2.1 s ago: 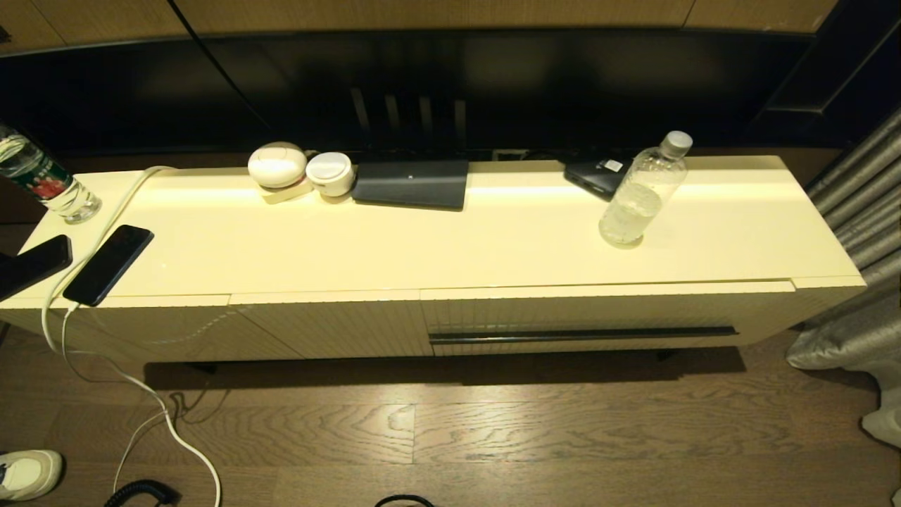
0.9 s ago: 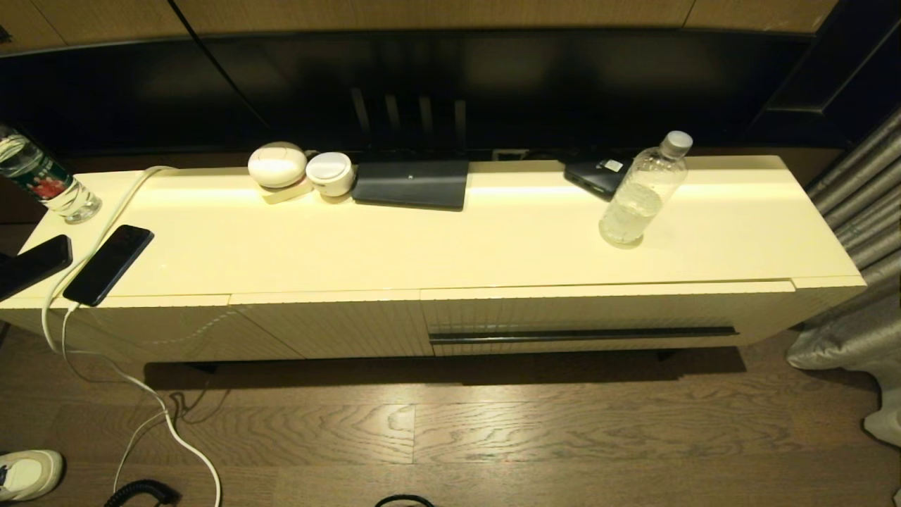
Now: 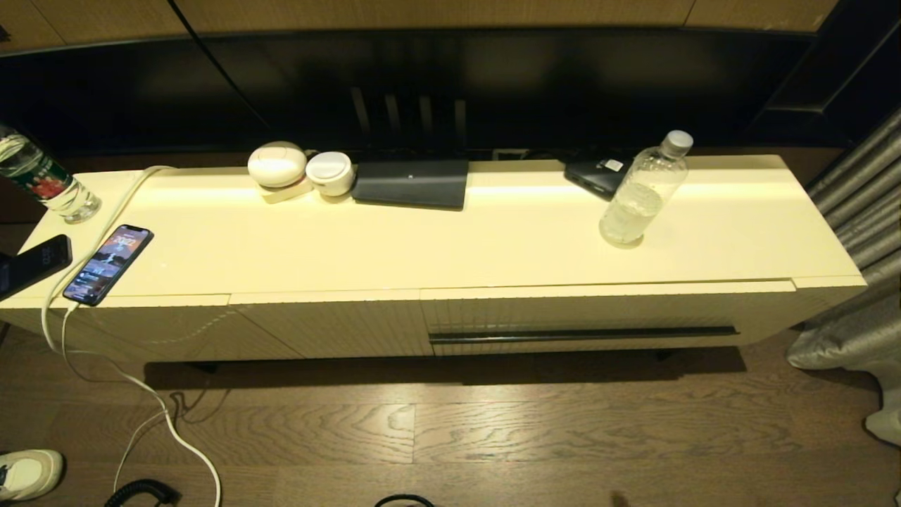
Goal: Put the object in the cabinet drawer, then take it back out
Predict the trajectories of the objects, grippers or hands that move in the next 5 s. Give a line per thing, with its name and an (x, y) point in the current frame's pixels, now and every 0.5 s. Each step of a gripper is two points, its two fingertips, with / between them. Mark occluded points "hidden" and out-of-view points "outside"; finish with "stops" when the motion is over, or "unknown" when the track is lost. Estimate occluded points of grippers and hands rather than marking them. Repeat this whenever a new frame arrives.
robot's right gripper: outside (779, 318)/(780, 316) (686, 404)/(686, 403) (670, 443)/(669, 441) (634, 407)/(633, 403) (634, 428)/(626, 384) (637, 433)/(622, 375) (632, 425)/(618, 364) (621, 406)/(610, 347) (613, 394)/(604, 337) (611, 383)/(604, 328)

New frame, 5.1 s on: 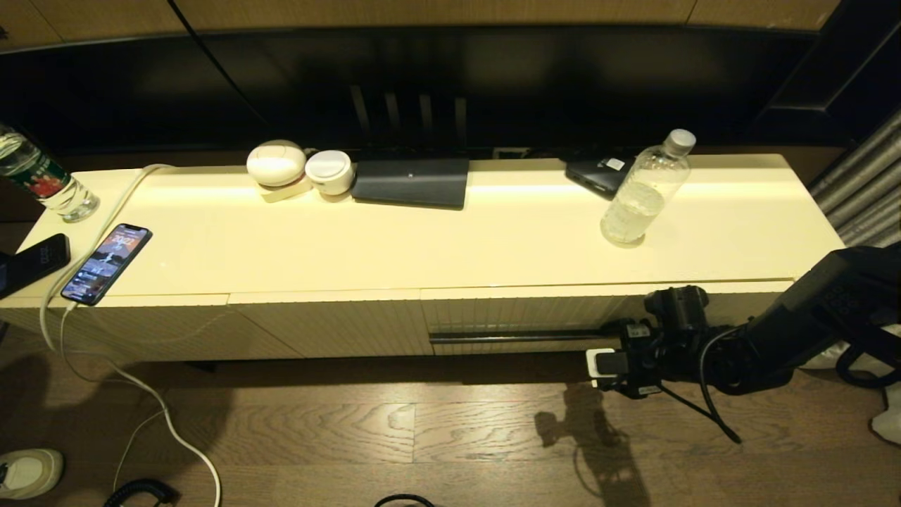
cream drawer with black handle: (598, 318) (598, 319) (598, 320) (603, 328) (608, 341) stops
black smartphone: (27, 269) (27, 269) (27, 269) (27, 269) (26, 269) (17, 261) (1, 249) hidden hidden hidden hidden
robot's right gripper: (611, 383)/(604, 327) (610, 385)/(603, 331) (615, 407)/(606, 350) (624, 440)/(610, 378) (636, 475)/(615, 408) (647, 468)/(627, 395) (701, 480)/(683, 416) (728, 424)/(729, 422) (734, 387)/(735, 386) (669, 355)/(671, 355) (630, 336)/(631, 336)

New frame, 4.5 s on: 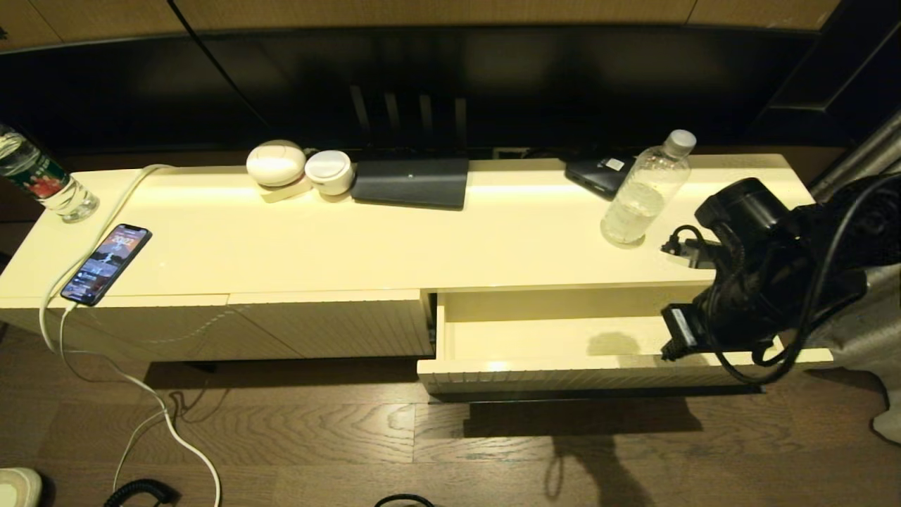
cream drawer with black handle: (608, 344) (608, 344) (608, 344) (609, 345) (612, 351) (615, 360) (617, 369) stops
robot's right gripper: (665, 353)/(666, 353) (629, 335)/(630, 335) (620, 329)/(621, 329) (616, 348)/(617, 348) (624, 376)/(625, 376) (635, 404)/(636, 404) (641, 433)/(643, 433) (642, 437)/(644, 437) (640, 406)/(642, 406) (677, 340)/(678, 340) (715, 271)/(717, 271)

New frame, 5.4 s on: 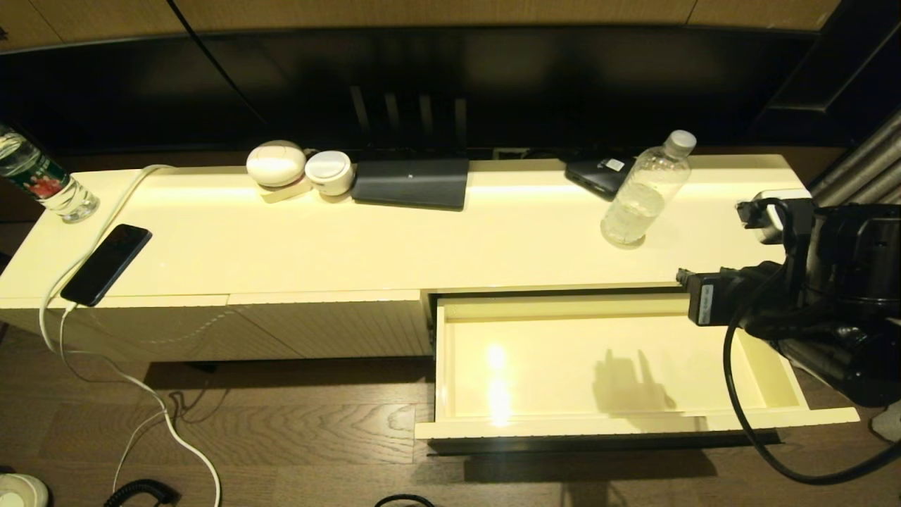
robot's right gripper: (681, 273)/(719, 272) (652, 262)/(716, 265) (626, 225)/(694, 232) (626, 181)/(700, 186) (622, 165)/(697, 167) (622, 150)/(697, 153) (621, 139)/(696, 141) (619, 140)/(694, 142) (627, 141)/(687, 143) (633, 144)/(680, 145) (641, 145)/(690, 142)

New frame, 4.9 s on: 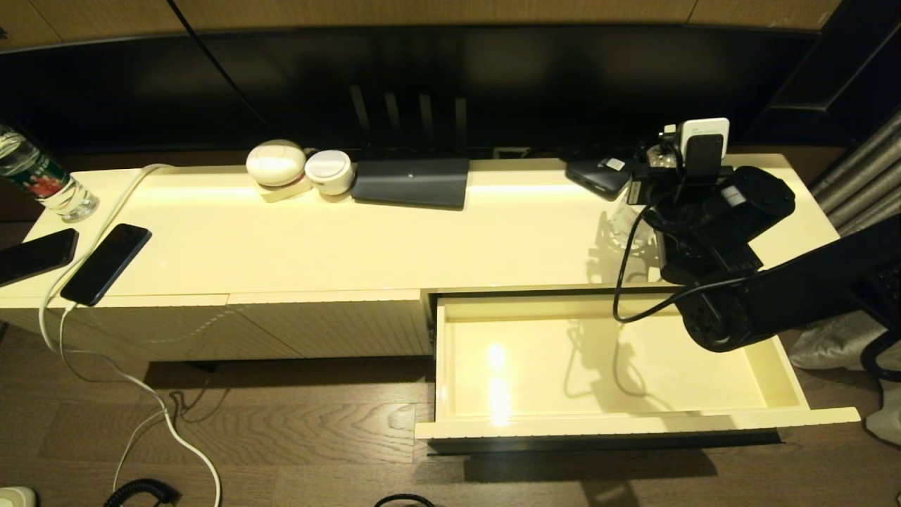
clear plastic bottle with white cap: (656, 194) (668, 225) (703, 270) (705, 297) (695, 336) (688, 354) (684, 360) (680, 365) (667, 368) (666, 373) (668, 385)
robot's right gripper: (640, 144)/(689, 142) (635, 189)/(682, 172) (648, 254)/(681, 216) (640, 303)/(652, 258) (632, 345)/(633, 302) (636, 371)/(629, 330) (635, 376)/(626, 336) (627, 382)/(617, 343) (627, 387)/(615, 336) (623, 379)/(612, 320) (634, 358)/(626, 293)

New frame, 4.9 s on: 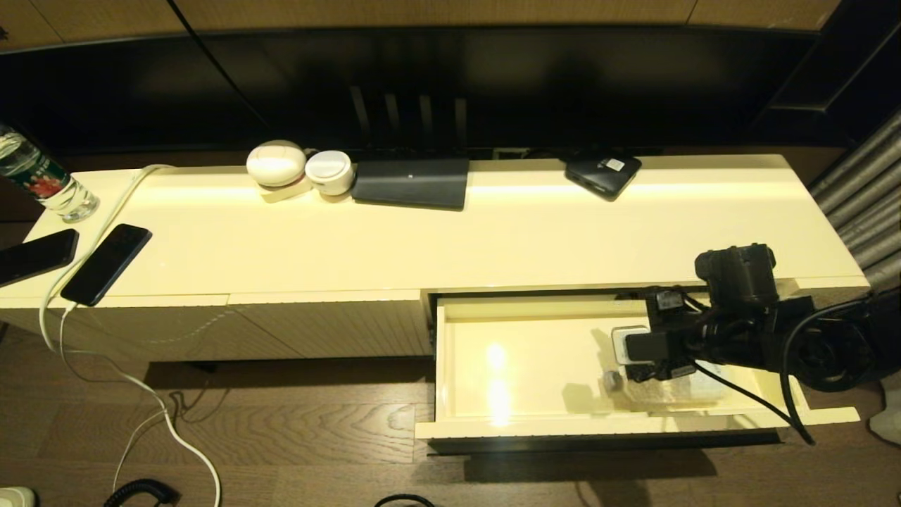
clear plastic bottle with white cap: (667, 384) (670, 386) (669, 389) (671, 389) (673, 389) (673, 389) (673, 389) (659, 355) (647, 318) (641, 295) hidden
cream drawer with black handle: (618, 372) (618, 372) (618, 372) (618, 372) (618, 372) (618, 372) (618, 372) (614, 358) (608, 341) (604, 330) (601, 323)
robot's right gripper: (629, 362)/(620, 300) (648, 343)/(648, 272) (672, 330)/(682, 296) (711, 421)/(712, 419) outside outside (674, 451)/(674, 449) (657, 413)/(657, 412) (640, 377)/(641, 376) (629, 344)/(629, 342) (621, 326)/(621, 324)

